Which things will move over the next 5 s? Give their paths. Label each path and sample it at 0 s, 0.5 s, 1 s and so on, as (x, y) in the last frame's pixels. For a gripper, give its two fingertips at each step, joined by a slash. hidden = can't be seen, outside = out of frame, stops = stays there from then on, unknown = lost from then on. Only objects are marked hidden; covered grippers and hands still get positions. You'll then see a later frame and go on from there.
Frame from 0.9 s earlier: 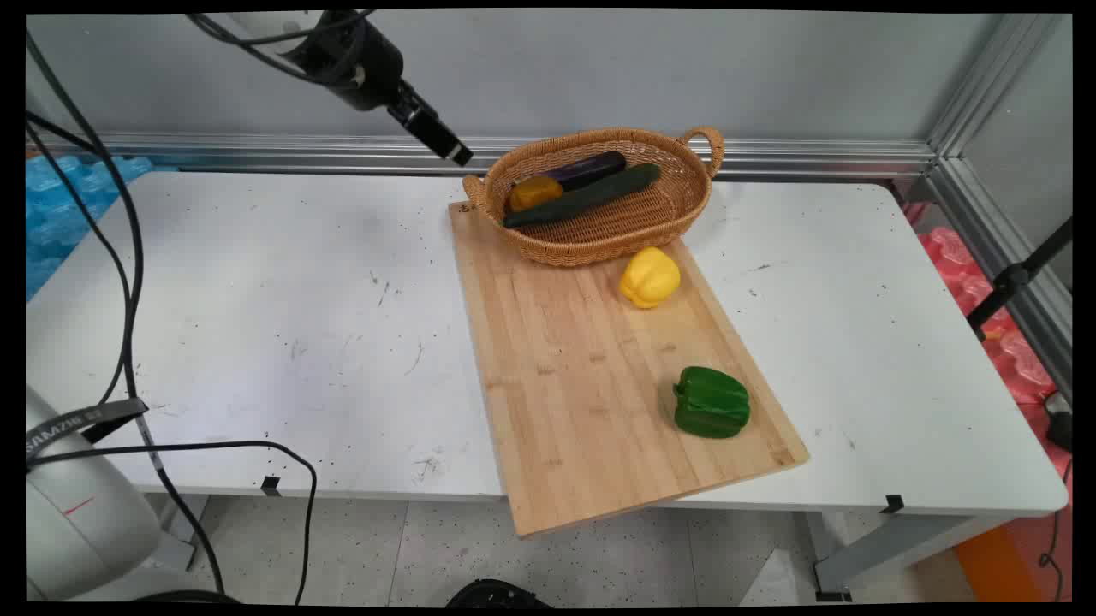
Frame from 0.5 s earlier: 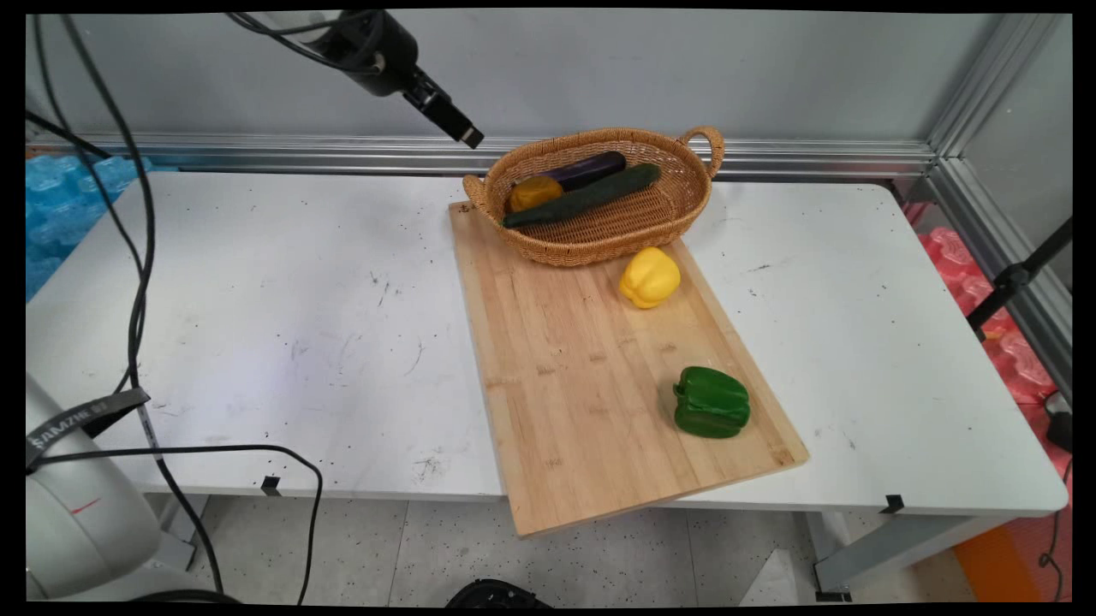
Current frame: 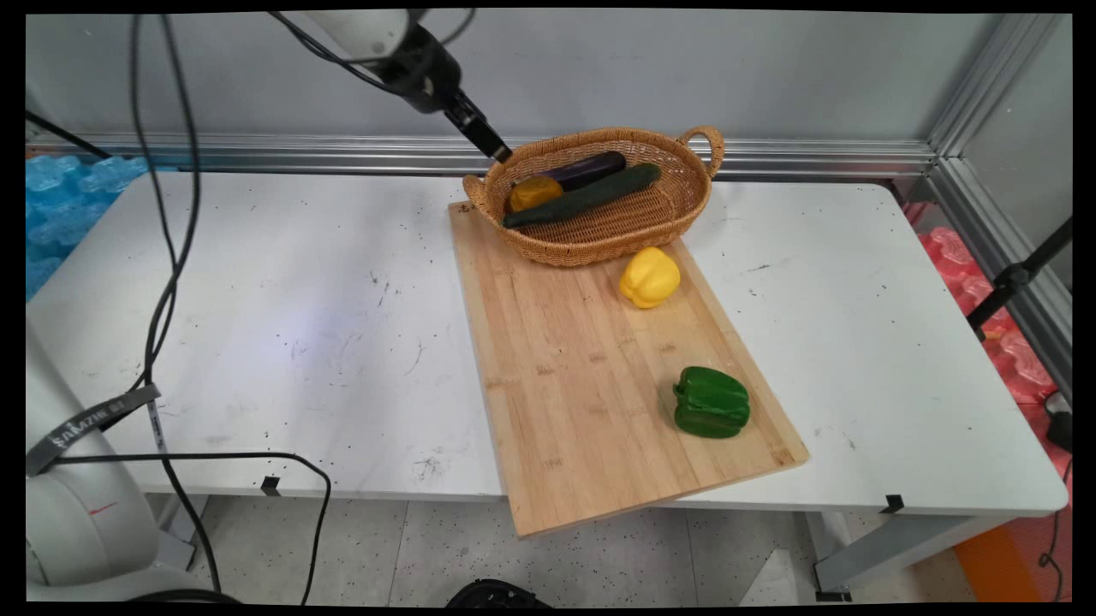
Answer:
orange bell pepper: (534, 195) (534, 195) (534, 196) (536, 197) (538, 194) (537, 175) (528, 163) (517, 155) (492, 201) (486, 248) (501, 285)
black robot gripper: (505, 157)/(495, 145) (526, 189)/(516, 173) (537, 204)/(524, 182) (545, 214)/(530, 188) (543, 210)/(531, 185) (545, 195)/(532, 165) (533, 187)/(517, 150) (519, 183)/(502, 140) (489, 229)/(480, 183) (482, 274)/(477, 229) (500, 310)/(493, 265)

